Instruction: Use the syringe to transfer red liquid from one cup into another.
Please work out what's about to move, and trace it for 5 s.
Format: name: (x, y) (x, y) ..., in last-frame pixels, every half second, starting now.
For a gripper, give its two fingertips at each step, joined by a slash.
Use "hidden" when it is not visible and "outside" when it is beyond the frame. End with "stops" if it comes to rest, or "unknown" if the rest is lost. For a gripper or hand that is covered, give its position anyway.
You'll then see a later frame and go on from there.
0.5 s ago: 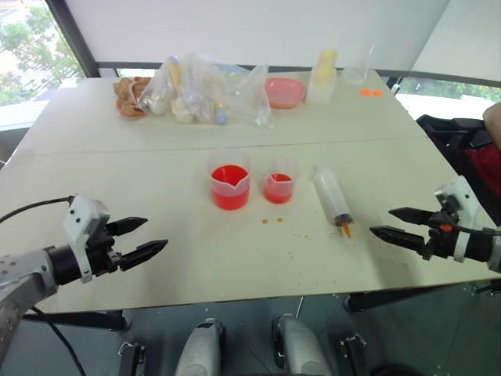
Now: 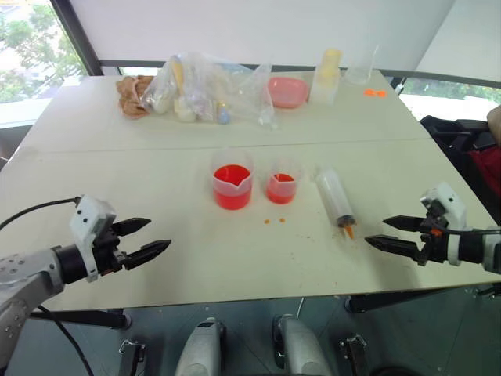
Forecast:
clear syringe with orange tip: (334, 199) (334, 199) (334, 199) (334, 190) (265, 84) (215, 103) (208, 135) (213, 141) (217, 139) (220, 137) (211, 139)
left gripper: (151, 221)/(171, 240) (163, 207)/(182, 231) (175, 193)/(192, 222) (169, 189)/(189, 216) (156, 145)/(178, 169) (160, 112)/(182, 138) (170, 62)/(195, 94) (190, 68)/(209, 102) (202, 71)/(212, 96) (211, 72)/(214, 90) (183, 56)/(203, 93)
right gripper: (383, 221)/(364, 238) (352, 200)/(339, 212) (320, 179)/(315, 186) (323, 178)/(319, 184) (275, 66)/(247, 79) (228, 91)/(199, 101) (218, 125)/(193, 135) (222, 131)/(200, 141) (226, 131)/(204, 139) (229, 131)/(207, 139) (221, 133)/(199, 143)

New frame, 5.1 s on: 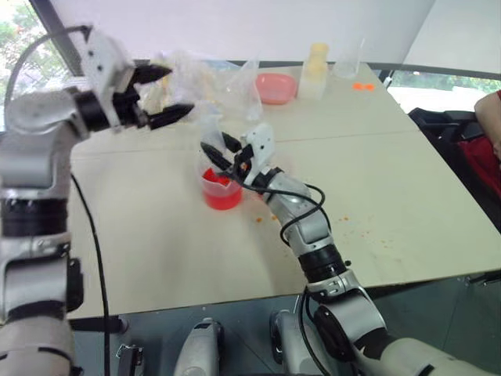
clear syringe with orange tip: (211, 140) (235, 124) (258, 108) (276, 108) (279, 118) (282, 114) (286, 108) (290, 102) (313, 139) (342, 196) (343, 199)
left gripper: (172, 70)/(194, 106) (191, 61)/(213, 94) (210, 52)/(232, 83) (243, 28)/(265, 60) (265, 38)/(280, 65) (279, 52)/(280, 64) (274, 60)/(280, 76) (269, 67)/(280, 88) (249, 133)/(263, 155) (233, 215)/(246, 234) (223, 219)/(237, 239)
right gripper: (222, 133)/(200, 143) (245, 119)/(222, 127) (269, 104)/(244, 111) (287, 103)/(263, 110) (289, 111)/(267, 118) (292, 107)/(268, 114) (297, 99)/(272, 106) (301, 92)/(276, 97) (316, 126)/(299, 133) (335, 181)/(329, 186) (325, 182)/(320, 188)

